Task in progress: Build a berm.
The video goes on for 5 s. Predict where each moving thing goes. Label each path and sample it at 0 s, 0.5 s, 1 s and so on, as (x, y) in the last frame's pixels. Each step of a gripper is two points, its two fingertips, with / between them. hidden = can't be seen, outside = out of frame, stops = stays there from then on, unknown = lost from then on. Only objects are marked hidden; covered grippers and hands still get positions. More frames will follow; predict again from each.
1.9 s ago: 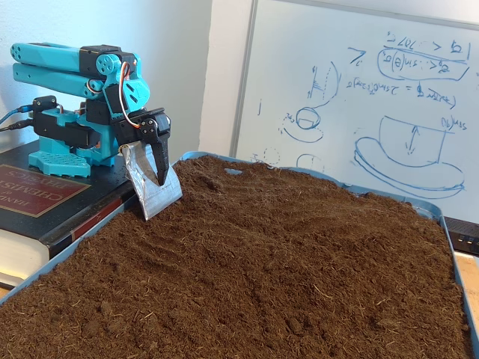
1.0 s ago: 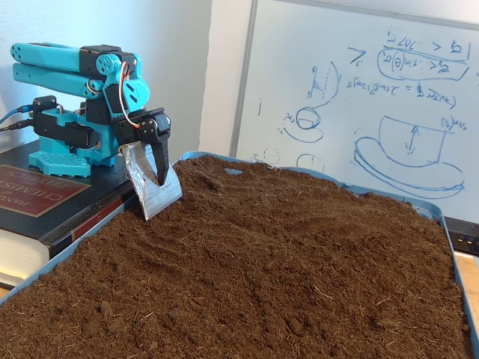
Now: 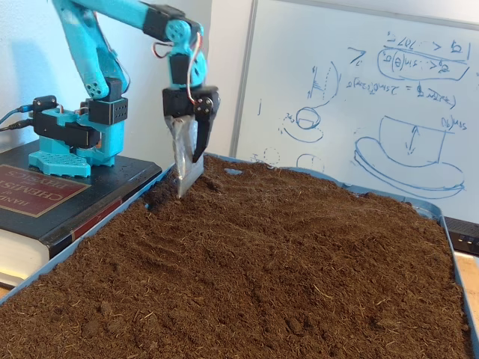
silver scoop blade: (186, 156) (190, 179) (209, 193) (253, 184) (199, 148) (170, 190) (184, 209) (218, 199) (215, 153) (182, 161) (193, 181)
robot gripper: (194, 163)/(185, 163) (196, 187)/(188, 185) (212, 203)/(205, 201) (262, 190)/(254, 191) (205, 158)/(197, 157) (177, 198)/(168, 197) (193, 221)/(184, 220) (229, 212)/(220, 213) (224, 162)/(215, 163) (188, 168)/(179, 168) (200, 189)/(192, 189)

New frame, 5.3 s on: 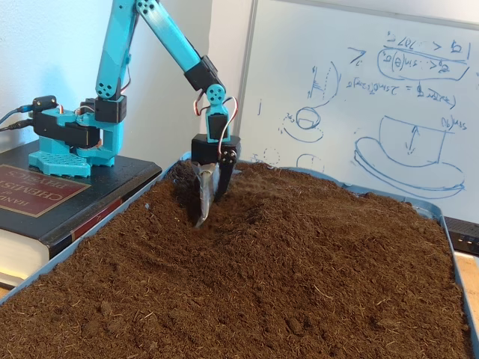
silver scoop blade: (207, 192) (235, 178) (229, 165) (184, 165) (167, 189) (163, 228) (201, 234) (242, 203) (227, 158) (197, 183) (188, 205)
robot gripper: (216, 202)/(207, 201) (246, 183)/(238, 185) (239, 169)/(231, 172) (191, 172)/(182, 172) (174, 198)/(165, 196) (168, 237)/(159, 234) (211, 245)/(199, 242) (251, 217)/(240, 214) (233, 167)/(225, 165) (203, 191)/(195, 190) (196, 211)/(188, 211)

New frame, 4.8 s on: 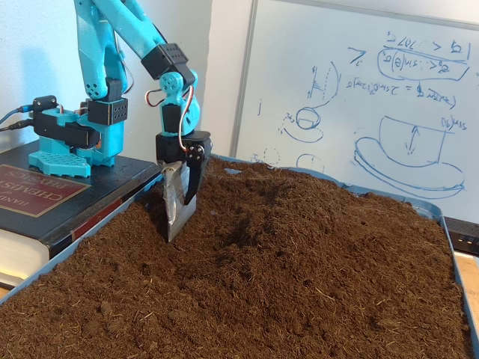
silver scoop blade: (179, 199) (202, 214) (232, 197) (263, 172) (190, 144) (182, 170) (175, 179) (188, 185) (229, 185) (253, 166) (232, 147)
robot gripper: (186, 205)/(177, 205) (212, 220)/(203, 221) (243, 204)/(234, 205) (275, 179)/(266, 182) (195, 153)/(187, 152) (190, 174)/(182, 177) (183, 184)/(175, 185) (195, 190)/(187, 191) (237, 190)/(229, 191) (261, 171)/(253, 172) (239, 153)/(231, 153)

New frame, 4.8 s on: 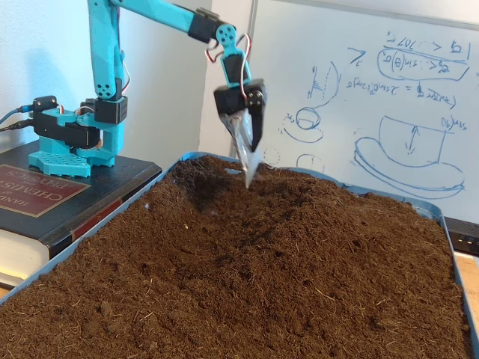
silver scoop blade: (245, 147) (213, 147) (213, 182) (223, 187) (250, 170) (240, 176) (221, 188) (201, 200) (215, 201) (229, 201) (239, 201)
robot gripper: (253, 153)/(245, 154) (219, 153)/(211, 153) (220, 188)/(212, 187) (233, 193)/(224, 194) (265, 176)/(254, 180) (254, 183)/(243, 186) (232, 195)/(222, 197) (210, 208)/(201, 208) (224, 208)/(215, 208) (238, 208)/(229, 208) (250, 209)/(240, 209)

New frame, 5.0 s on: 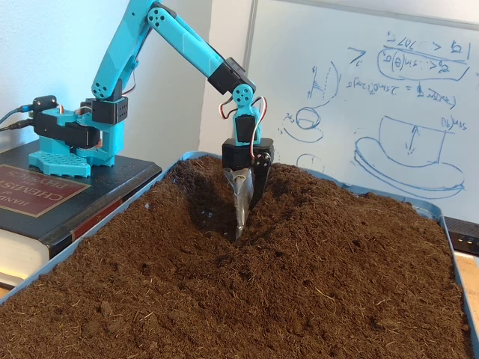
silver scoop blade: (239, 201) (256, 187) (248, 153) (208, 182) (169, 212) (151, 229) (161, 233) (204, 232) (234, 203) (221, 185) (183, 184)
robot gripper: (250, 209)/(240, 209) (268, 196)/(258, 197) (257, 159)/(249, 159) (218, 188)/(210, 189) (180, 218)/(171, 218) (161, 235)/(152, 235) (169, 244)/(159, 242) (213, 245)/(204, 244) (245, 214)/(236, 215) (232, 195)/(223, 196) (194, 193)/(185, 193)

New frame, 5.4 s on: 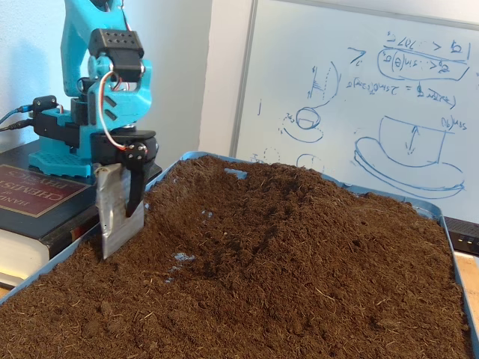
silver scoop blade: (120, 210) (126, 214) (157, 218) (181, 217) (187, 226) (201, 224) (219, 216) (218, 221) (217, 222) (231, 216) (238, 212)
robot gripper: (128, 217)/(120, 216) (133, 221)/(125, 220) (164, 225)/(156, 224) (189, 224)/(181, 224) (195, 234)/(187, 234) (210, 233)/(202, 233) (230, 225)/(221, 226) (228, 230)/(220, 230) (227, 231)/(219, 231) (242, 226)/(234, 227) (250, 224)/(241, 224)

